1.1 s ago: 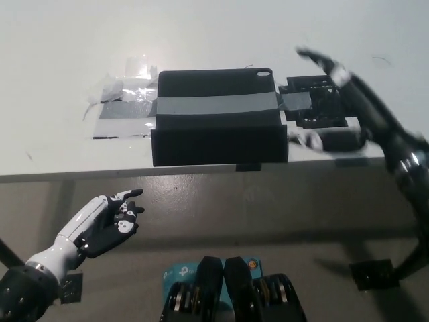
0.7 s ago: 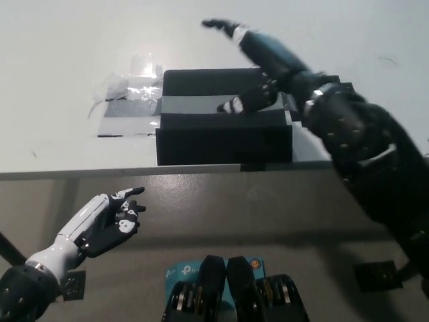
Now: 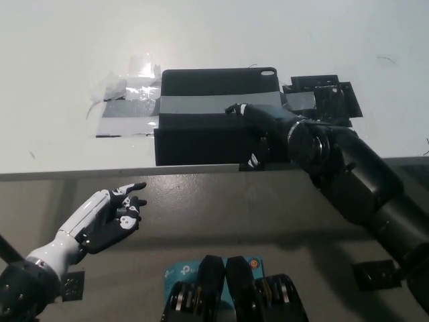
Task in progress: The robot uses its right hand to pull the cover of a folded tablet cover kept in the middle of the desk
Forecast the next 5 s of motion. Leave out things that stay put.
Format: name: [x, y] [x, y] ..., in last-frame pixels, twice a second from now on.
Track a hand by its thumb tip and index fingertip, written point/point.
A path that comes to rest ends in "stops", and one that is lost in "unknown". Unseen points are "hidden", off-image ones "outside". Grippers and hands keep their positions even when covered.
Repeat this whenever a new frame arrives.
black tablet cover: [220, 117] [221, 118] [221, 133] [220, 142] stops
left robot hand: [135, 198]/[145, 184] [135, 194]/[146, 180] [135, 190]/[147, 177] [134, 189]/[146, 177] [134, 190]/[144, 178] [133, 192]/[144, 181] [131, 195]/[142, 184] [130, 197]/[141, 186] [131, 196]/[142, 184] [131, 202]/[142, 190] [131, 205]/[142, 193]
right robot hand: [249, 166]/[226, 111] [236, 182]/[219, 127] [249, 213]/[234, 157] [268, 220]/[264, 158] [284, 200]/[297, 130] [325, 200]/[349, 132] [326, 197]/[356, 133] [326, 198]/[355, 135] [326, 199]/[354, 136] [326, 207]/[352, 143] [325, 209]/[351, 144]

